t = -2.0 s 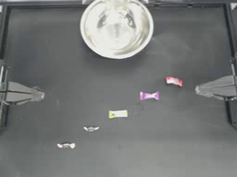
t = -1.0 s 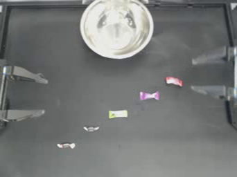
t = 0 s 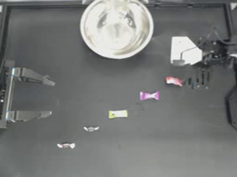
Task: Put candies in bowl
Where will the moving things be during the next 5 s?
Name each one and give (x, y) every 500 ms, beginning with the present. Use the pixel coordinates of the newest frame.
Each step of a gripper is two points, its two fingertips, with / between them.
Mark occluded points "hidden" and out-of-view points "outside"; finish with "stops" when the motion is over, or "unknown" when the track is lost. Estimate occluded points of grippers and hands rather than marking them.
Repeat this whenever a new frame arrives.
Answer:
red and white wrapped candy: (174, 81) (174, 82) (174, 82) (174, 82) (164, 64) (149, 30) (128, 21) (120, 22) (117, 25) stops
right gripper: (180, 64)/(180, 82) (177, 69)/(177, 83) (174, 74)/(174, 83) (172, 79)/(171, 84) (164, 62)/(163, 66) (147, 27)/(146, 31) (127, 18)/(126, 22) (121, 16)/(118, 25) (120, 16)/(115, 31) (124, 20)/(121, 38) (129, 24)/(126, 45)

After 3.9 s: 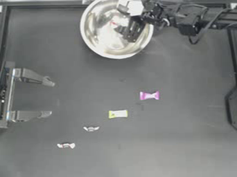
left gripper: (54, 85)/(51, 113) (54, 85)/(52, 112) (54, 85)/(52, 112) (54, 85)/(51, 112) (52, 87)/(50, 113) (46, 91)/(45, 116) (53, 110)/(50, 135) (61, 123)/(59, 145) (70, 132)/(67, 152) (70, 135)/(67, 152) (69, 139)/(67, 150)
right gripper: (119, 16)/(114, 30) (124, 19)/(120, 37) (128, 23)/(125, 44) (143, 38)/(142, 60) (169, 63)/(170, 84) (180, 71)/(181, 92) (185, 69)/(186, 91) (185, 63)/(184, 86) (183, 59)/(183, 83) stops

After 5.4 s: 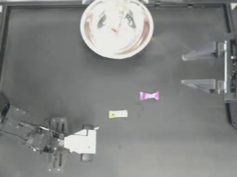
brown candy with white twisted ends: hidden hidden (90, 65) hidden hidden hidden (120, 26) stops
left gripper: (68, 143)/(67, 148) (75, 123)/(74, 128) (93, 62)/(93, 67) (104, 37)/(105, 42) (114, 18)/(115, 22) (115, 14)/(118, 25) (110, 7)/(116, 25) (96, 21)/(101, 41) (77, 45)/(80, 66) (60, 67)/(62, 88) (57, 71)/(58, 93)
right gripper: (182, 58)/(181, 81) (182, 58)/(181, 81) (185, 57)/(183, 81) (184, 56)/(183, 80) (184, 55)/(182, 79) (184, 55)/(182, 79) (184, 55)/(182, 79) (177, 58)/(176, 81) (168, 62)/(166, 83) (158, 67)/(157, 87) (149, 77)/(149, 97)

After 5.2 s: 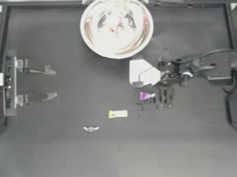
purple and white wrapped candy: (150, 96) (150, 96) (149, 96) (143, 87) (133, 52) (126, 25) (113, 31) (109, 33) stops
left gripper: (56, 73)/(57, 95) (55, 73)/(56, 95) (54, 74)/(55, 95) (54, 74)/(55, 95) (53, 75)/(54, 96) (53, 75)/(54, 96) (53, 76)/(54, 96) (53, 76)/(54, 96) (53, 76)/(54, 96) (54, 77)/(55, 97) (63, 85)/(63, 106)
right gripper: (145, 82)/(145, 101) (146, 85)/(146, 102) (146, 89)/(146, 101) (142, 84)/(142, 89) (133, 49)/(132, 54) (126, 18)/(123, 26) (117, 14)/(111, 30) (125, 29)/(119, 51) (140, 54)/(137, 80) (169, 63)/(169, 91) (180, 62)/(180, 90)

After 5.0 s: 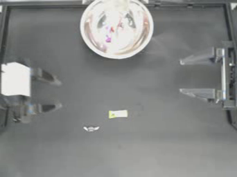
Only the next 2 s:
left gripper: (61, 84)/(61, 105) (84, 96)/(83, 118) (94, 110)/(92, 130) (95, 119)/(91, 137) (94, 122)/(91, 135)
right gripper: (180, 62)/(180, 90) (182, 63)/(182, 91) (186, 64)/(186, 91) stops

